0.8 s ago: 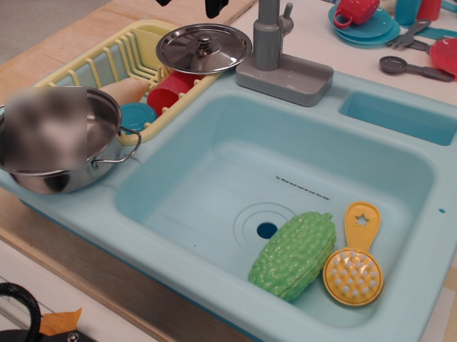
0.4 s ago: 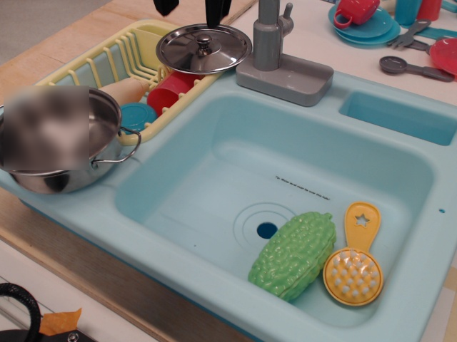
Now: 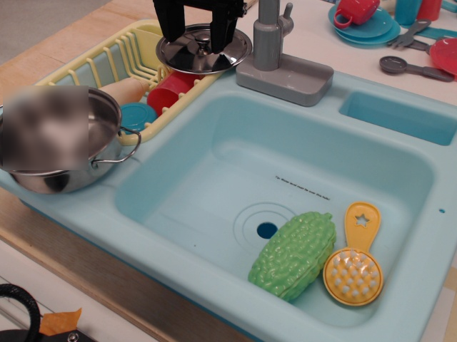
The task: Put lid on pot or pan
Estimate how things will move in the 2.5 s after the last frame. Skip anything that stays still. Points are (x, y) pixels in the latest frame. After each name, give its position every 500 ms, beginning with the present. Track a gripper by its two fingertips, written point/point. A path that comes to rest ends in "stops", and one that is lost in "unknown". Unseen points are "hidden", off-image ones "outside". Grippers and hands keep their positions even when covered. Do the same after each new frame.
steel pot lid: (204, 48) (202, 49) (187, 37) (153, 7) (95, 35) (58, 84)
black robot gripper: (171, 40)/(218, 51) (183, 48)/(209, 54) (191, 53)/(204, 55) outside (56, 57)/(80, 57) (45, 91)/(69, 87)

